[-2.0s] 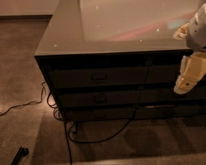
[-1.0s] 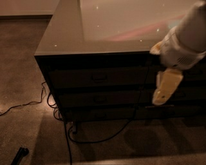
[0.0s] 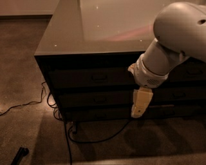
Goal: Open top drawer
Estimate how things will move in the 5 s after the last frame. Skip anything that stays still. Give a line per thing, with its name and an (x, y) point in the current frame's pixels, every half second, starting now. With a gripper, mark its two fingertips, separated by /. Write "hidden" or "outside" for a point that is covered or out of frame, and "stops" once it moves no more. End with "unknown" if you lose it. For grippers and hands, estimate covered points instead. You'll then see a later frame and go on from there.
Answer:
robot gripper: (135, 116)/(129, 69) (121, 107)/(115, 64) (112, 102)/(106, 62) (107, 96)/(101, 59) (102, 94)/(98, 57) (101, 95)/(96, 58) (97, 95)/(91, 59) (100, 90)/(94, 57) (103, 89)/(98, 57) (106, 89)/(101, 58) (107, 90)/(103, 59)

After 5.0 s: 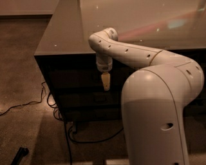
dark gray drawer: (98, 77) (98, 77) (98, 77) (98, 78) (98, 79) (99, 82) stops
robot gripper: (107, 90)/(103, 59) (110, 91)/(110, 60) (114, 93)/(115, 63) (115, 91)/(116, 67) (116, 84)/(116, 74) (116, 84)/(116, 78) (117, 87)/(117, 79) (116, 87)/(116, 79) (115, 86)/(115, 78) (115, 94)/(115, 74) (117, 100)/(116, 76)

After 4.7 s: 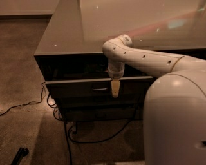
dark gray drawer: (99, 82) (99, 82) (99, 85) (100, 89) (100, 90) (100, 90) (100, 92) (101, 95) stops
green snack bag: (99, 66) (99, 66) (99, 69) (99, 74) (99, 75) (99, 75) (100, 78) (100, 81) stops
robot gripper: (115, 97)/(115, 72) (118, 102)/(117, 78) (120, 102)/(119, 85) (122, 98)/(121, 91) (122, 97)/(122, 92) (122, 97)/(122, 92) (122, 109)/(120, 90) (122, 121)/(119, 87) (122, 120)/(120, 84) (123, 118)/(122, 81) (126, 114)/(125, 76)

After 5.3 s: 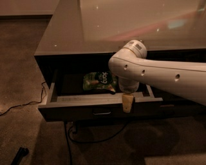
green snack bag: (100, 82) (100, 82) (100, 82) (100, 82) (100, 82) (100, 82) (100, 82) (100, 82) (100, 82) (100, 84) (100, 86)
robot gripper: (127, 112)/(126, 74) (128, 102)/(127, 80) (129, 95)/(128, 85) (129, 91)/(129, 88) (129, 92)/(128, 90) (129, 94)/(128, 91) (126, 95)/(126, 93) (125, 97)/(124, 95) (125, 98)/(125, 95) (127, 100)/(126, 98) (128, 103)/(128, 101)

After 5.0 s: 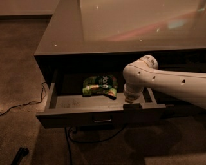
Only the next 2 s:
robot gripper: (128, 103)/(128, 101) (129, 105)/(129, 102) (129, 105)/(129, 102) (129, 106)/(128, 102) (129, 108)/(128, 99)

